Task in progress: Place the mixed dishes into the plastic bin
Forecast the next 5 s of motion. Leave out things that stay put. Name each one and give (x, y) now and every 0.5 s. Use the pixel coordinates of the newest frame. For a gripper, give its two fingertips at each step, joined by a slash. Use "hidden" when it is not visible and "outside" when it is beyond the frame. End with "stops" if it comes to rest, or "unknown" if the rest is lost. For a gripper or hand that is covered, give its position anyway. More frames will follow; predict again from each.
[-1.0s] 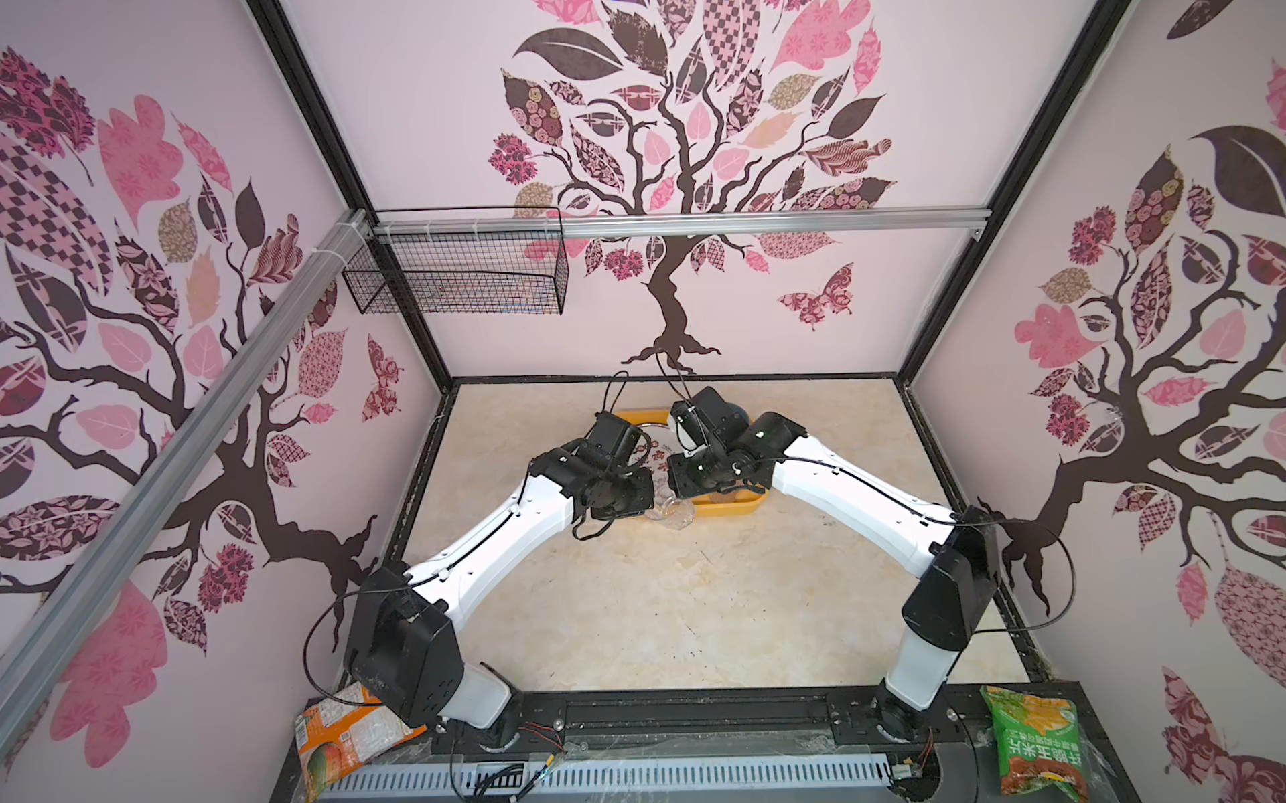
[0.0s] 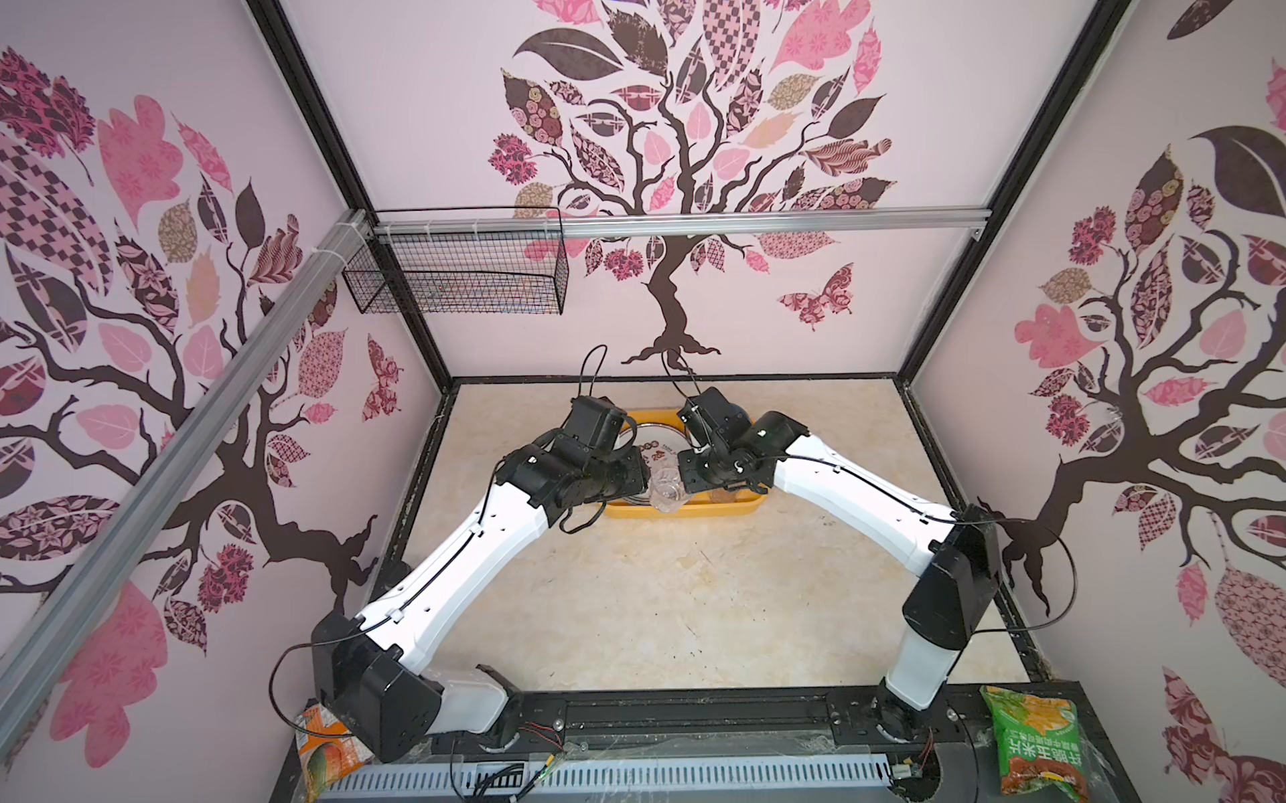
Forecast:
clear plastic cup: (665, 482) (688, 461) (719, 438) (729, 428) (731, 436) (729, 446) stops
robot's left gripper: (632, 476)/(648, 472) (619, 481)/(649, 473) (625, 509)/(654, 502) (626, 515)/(654, 509) (623, 515)/(651, 508) (618, 518)/(646, 510) (615, 519)/(643, 510) (613, 518)/(641, 509) (585, 514)/(631, 498) (534, 479)/(584, 461) (456, 478)/(508, 455)
robot's right gripper: (692, 473)/(695, 473) (716, 455)/(719, 454) (747, 428)/(749, 428) (757, 418)/(760, 419) (758, 427)/(761, 428) (755, 435)/(758, 435) (752, 441)/(756, 441) (746, 441)/(761, 442) (750, 425)/(778, 428) (787, 432)/(836, 447) (839, 463)/(889, 484)

